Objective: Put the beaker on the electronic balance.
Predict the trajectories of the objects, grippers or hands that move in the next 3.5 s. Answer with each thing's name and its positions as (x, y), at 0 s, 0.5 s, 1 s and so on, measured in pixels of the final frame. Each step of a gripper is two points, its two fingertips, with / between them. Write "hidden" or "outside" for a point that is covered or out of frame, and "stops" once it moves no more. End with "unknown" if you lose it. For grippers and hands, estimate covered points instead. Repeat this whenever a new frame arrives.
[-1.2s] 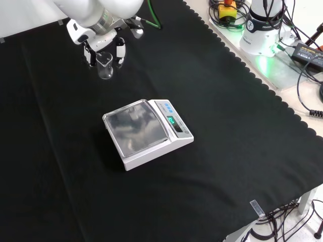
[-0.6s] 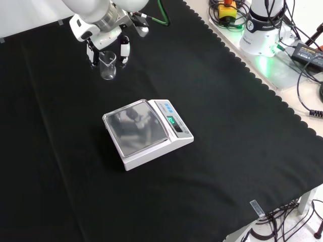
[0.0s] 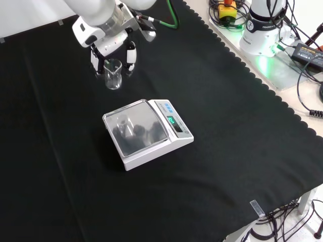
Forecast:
clear glass beaker: (113, 75) (119, 93) (129, 108) (136, 118) (141, 120) stops
robot gripper: (100, 76)/(127, 74) (106, 95)/(134, 91) (116, 112)/(141, 106) (125, 123)/(148, 116) (130, 127)/(152, 119) (125, 126)/(154, 120) (119, 118)/(158, 114) (114, 104)/(156, 102)

